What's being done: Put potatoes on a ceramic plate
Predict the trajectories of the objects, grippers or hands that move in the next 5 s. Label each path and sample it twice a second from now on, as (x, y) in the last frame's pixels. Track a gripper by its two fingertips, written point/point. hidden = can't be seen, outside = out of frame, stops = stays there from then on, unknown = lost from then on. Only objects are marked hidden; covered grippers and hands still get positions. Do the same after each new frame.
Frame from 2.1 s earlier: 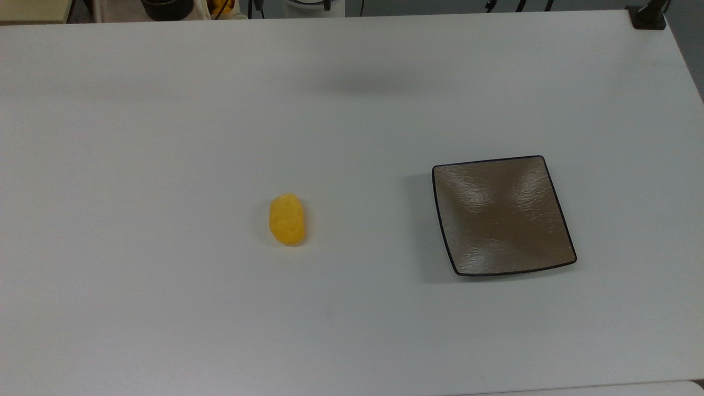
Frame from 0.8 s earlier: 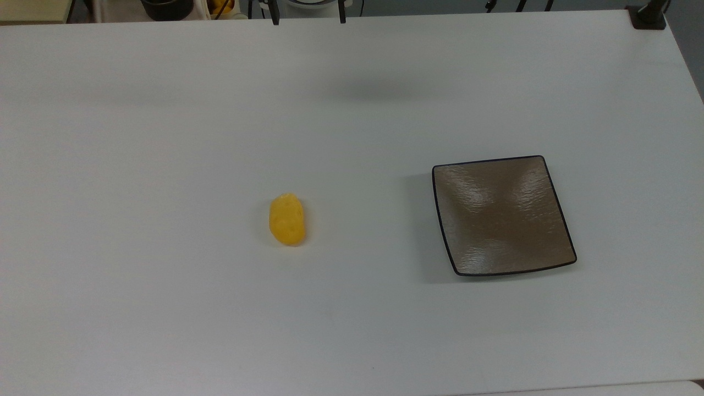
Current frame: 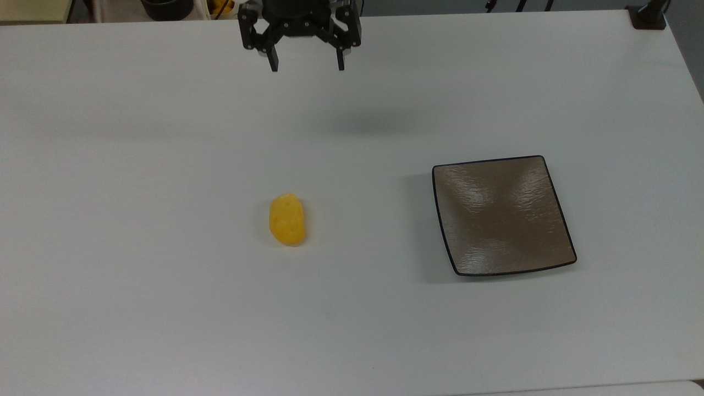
yellow potato: (287, 220) (287, 220) (287, 220) (287, 220) (287, 220) (287, 220) (285, 220) (280, 221) (278, 219) (267, 172) (268, 108)
gripper: (278, 68)/(338, 67) (269, 106)/(328, 107) (264, 140)/(321, 141) (253, 177)/(308, 180) (252, 196)/(304, 199) (255, 213)/(305, 216) (254, 218)/(302, 220) (264, 222)/(295, 223) (262, 221)/(294, 222) (249, 172)/(285, 175) (248, 109)/(287, 112)

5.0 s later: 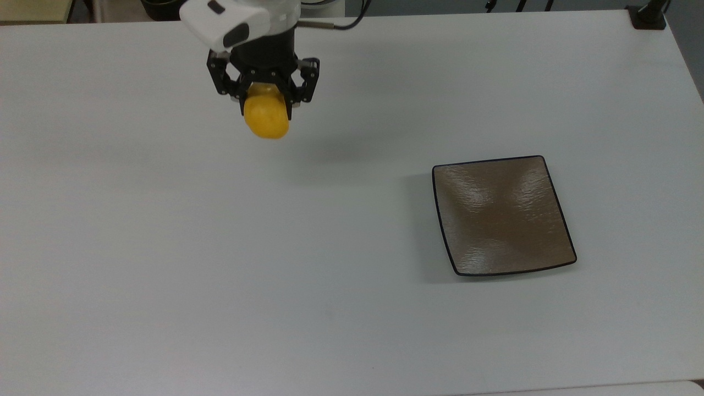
yellow potato: (265, 110) (302, 83) (354, 78) (434, 120) (475, 169) (491, 196) (498, 209) (496, 215) stops
gripper: (248, 112)/(286, 116) (276, 80)/(315, 81) (333, 84)/(370, 82) (411, 126)/(448, 124) (452, 175)/(489, 172) (472, 209)/(506, 204) (480, 219)/(513, 213) (474, 218)/(518, 212) (473, 216)/(526, 207) (431, 159)/(489, 156) (343, 54)/(404, 60)

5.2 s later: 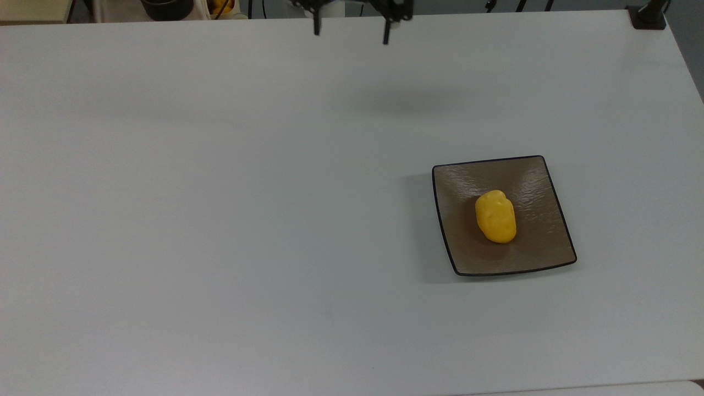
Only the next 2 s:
gripper: (320, 32)/(381, 40) (278, 9)/(338, 16) (273, 14)/(332, 16) (272, 21)/(332, 19) (273, 28)/(333, 25)

